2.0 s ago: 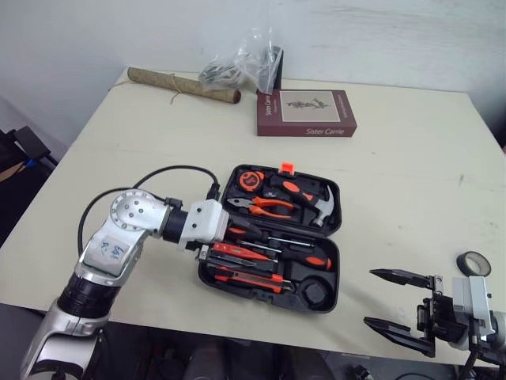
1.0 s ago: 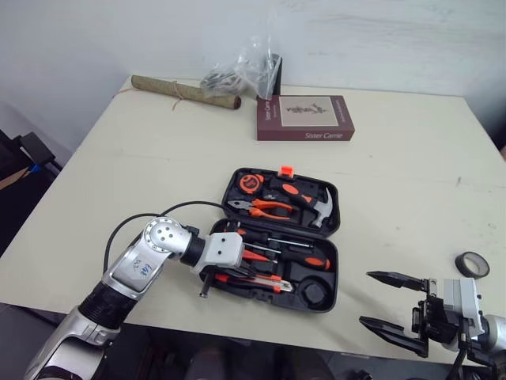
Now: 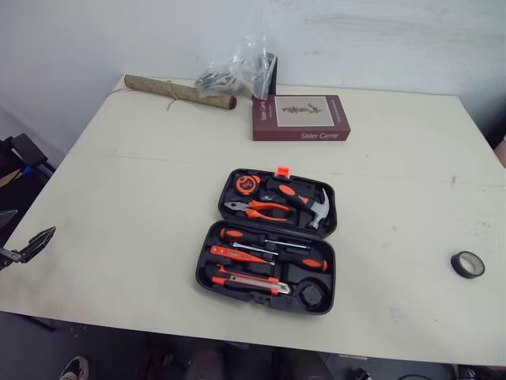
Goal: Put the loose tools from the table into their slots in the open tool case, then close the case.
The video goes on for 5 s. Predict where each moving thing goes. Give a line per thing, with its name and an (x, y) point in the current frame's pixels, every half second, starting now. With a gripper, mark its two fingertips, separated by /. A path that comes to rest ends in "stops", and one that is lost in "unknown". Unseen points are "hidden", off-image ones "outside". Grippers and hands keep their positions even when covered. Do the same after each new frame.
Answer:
black tape roll: (467, 264) (470, 264) (470, 263) (469, 260) (438, 240) (340, 278) (317, 288) (317, 289) (317, 290) (315, 287) (315, 286)
left gripper: (55, 227)/(17, 211) (164, 218)/(143, 184) (223, 235)/(214, 190) (248, 270)/(247, 218) (250, 278)/(253, 223) (240, 277)/(244, 223) (237, 280)/(242, 226) (237, 280)/(241, 226) (231, 278)/(233, 226) (227, 269)/(227, 222) (226, 250)/(226, 219)
right gripper: outside (487, 273)/(489, 271) (474, 271)/(475, 271) (453, 268)/(451, 271) (429, 247)/(427, 252) (341, 288)/(341, 300) (321, 295)/(320, 308) (319, 295)/(321, 307) (315, 296)/(324, 311) (300, 292)/(300, 298) (307, 270)/(307, 275)

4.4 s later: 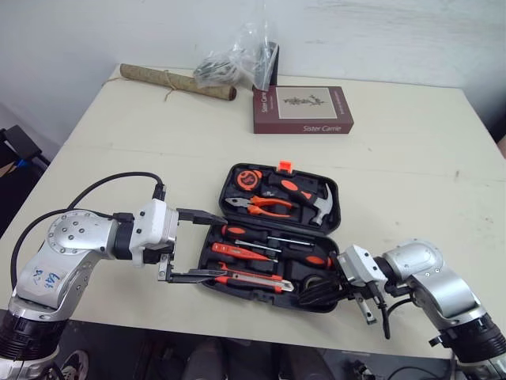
black tape roll: (315, 287) (315, 286) (315, 285) (315, 284) (314, 269) (316, 270) (316, 268) (313, 264) (316, 255) (324, 232) hidden
orange utility knife: (253, 280) (252, 279) (252, 278) (251, 276) (252, 264) (253, 263) (254, 263) (252, 260) (257, 254) (258, 225) hidden
black plastic tool case: (273, 236) (272, 235) (271, 234) (270, 233) (269, 222) (271, 221) (271, 220) (268, 216) (272, 201) (276, 207) (276, 225)
left gripper: (227, 273)/(228, 222) (226, 254)/(227, 219) (225, 235)/(226, 216) (225, 216)/(225, 213) (219, 203)/(214, 197) (197, 182)/(177, 170) (220, 183)/(217, 180) (224, 177)/(222, 174) (217, 166)/(214, 162) (210, 192)/(203, 181) (195, 190)/(188, 180)
right gripper: (298, 297)/(299, 302) (305, 274)/(306, 280) (313, 252)/(313, 257) (320, 230)/(320, 234) (319, 213)/(319, 218) (329, 196)/(329, 200) (317, 196)/(318, 200) (315, 192)/(315, 196) (322, 181)/(321, 184) (344, 193)/(334, 204) (348, 242)/(342, 251)

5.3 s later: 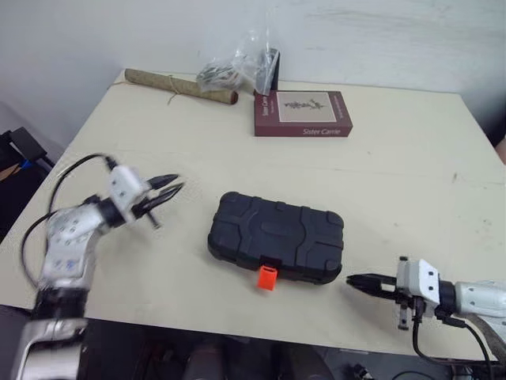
black plastic tool case: (276, 237) (284, 230) (292, 222) (300, 214) (299, 213) (298, 212) (296, 211) (296, 211) (291, 211) (283, 210) (281, 210)
left gripper: (184, 184)/(179, 175) (197, 187)/(192, 180) (209, 191)/(206, 186) (221, 194)/(220, 191) (254, 198)/(252, 195) (286, 202)/(284, 199) (311, 206)/(310, 203) (311, 207)/(309, 204) (308, 209)/(307, 206) (304, 211)/(303, 208) (304, 212)/(303, 209)
right gripper: (347, 277)/(346, 281) (347, 263)/(346, 266) (347, 248)/(346, 251) (346, 234)/(345, 237) (343, 231)/(343, 234) (341, 228)/(340, 231) (337, 227)/(336, 230) (327, 232)/(327, 235) (318, 234)/(317, 237) (313, 229)/(312, 232) (315, 224)/(314, 227)

